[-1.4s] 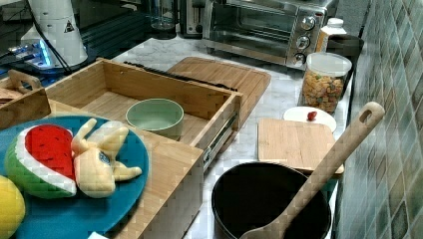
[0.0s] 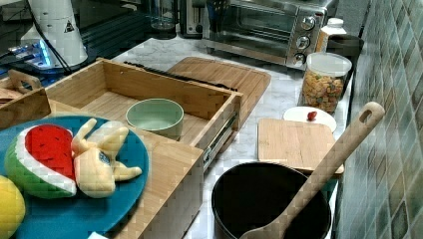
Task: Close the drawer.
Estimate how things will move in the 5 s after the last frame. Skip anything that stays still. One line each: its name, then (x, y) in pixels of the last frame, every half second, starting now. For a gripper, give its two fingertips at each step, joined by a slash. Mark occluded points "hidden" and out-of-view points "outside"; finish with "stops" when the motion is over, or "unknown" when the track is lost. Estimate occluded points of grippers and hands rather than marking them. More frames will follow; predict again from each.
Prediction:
wooden drawer with black handle: (147, 109) (147, 109) (147, 109) (147, 109) (147, 109) (147, 109) (147, 109) (136, 117) (112, 136) (88, 155) (87, 156)
light green bowl: (155, 119) (155, 119) (155, 119) (155, 119) (155, 119) (155, 119) (155, 119) (144, 129) hidden hidden hidden
black robot gripper: (213, 31)/(219, 32) (212, 39)/(217, 39) (210, 46)/(215, 47) (206, 55)/(211, 56) (197, 70)/(201, 71) (191, 78)/(196, 80) (189, 83)/(194, 84) (179, 90)/(184, 92) (159, 106)/(165, 108) (136, 128)/(141, 130) (135, 130)/(140, 131)

